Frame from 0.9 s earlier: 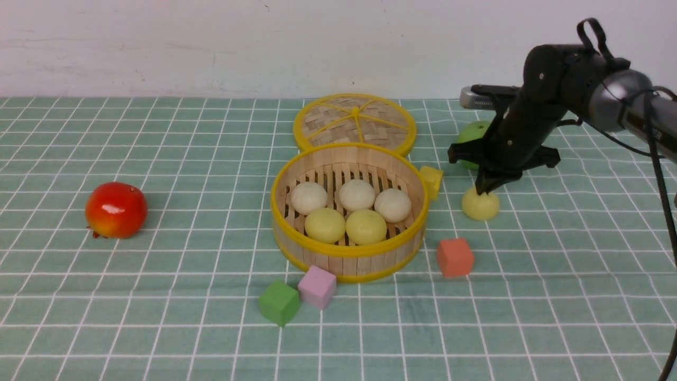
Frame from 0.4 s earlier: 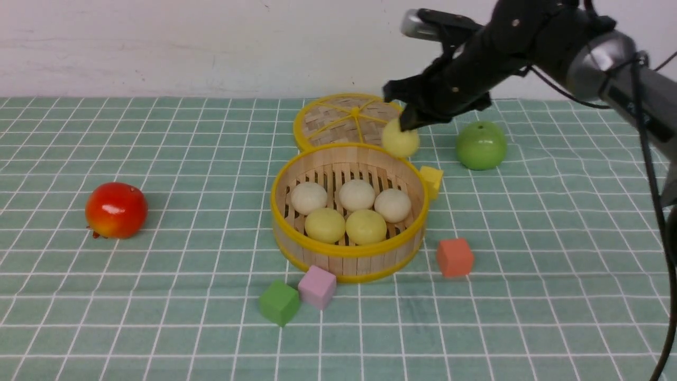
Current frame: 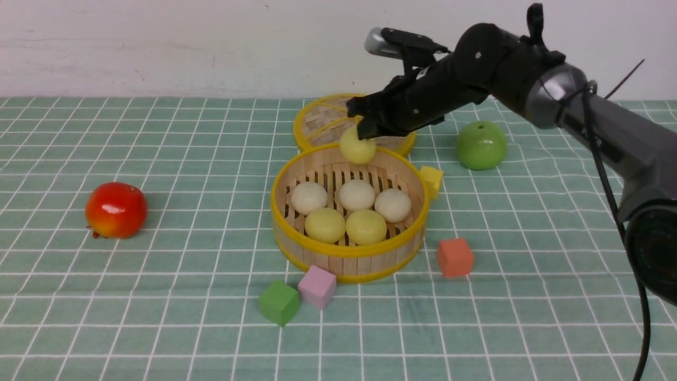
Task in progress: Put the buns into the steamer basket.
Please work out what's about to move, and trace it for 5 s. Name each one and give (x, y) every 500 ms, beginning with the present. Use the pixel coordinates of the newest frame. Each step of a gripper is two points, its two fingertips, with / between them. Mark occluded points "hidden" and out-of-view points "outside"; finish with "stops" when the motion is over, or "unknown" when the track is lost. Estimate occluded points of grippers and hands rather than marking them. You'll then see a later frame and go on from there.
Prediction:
yellow bun: (358, 146) (344, 158) (342, 168) stops
robot's right gripper: (361, 130)/(361, 130) (342, 140)/(342, 140) (343, 154)/(346, 153) (355, 129)/(379, 125) (530, 20)/(532, 19) outside outside outside outside outside outside

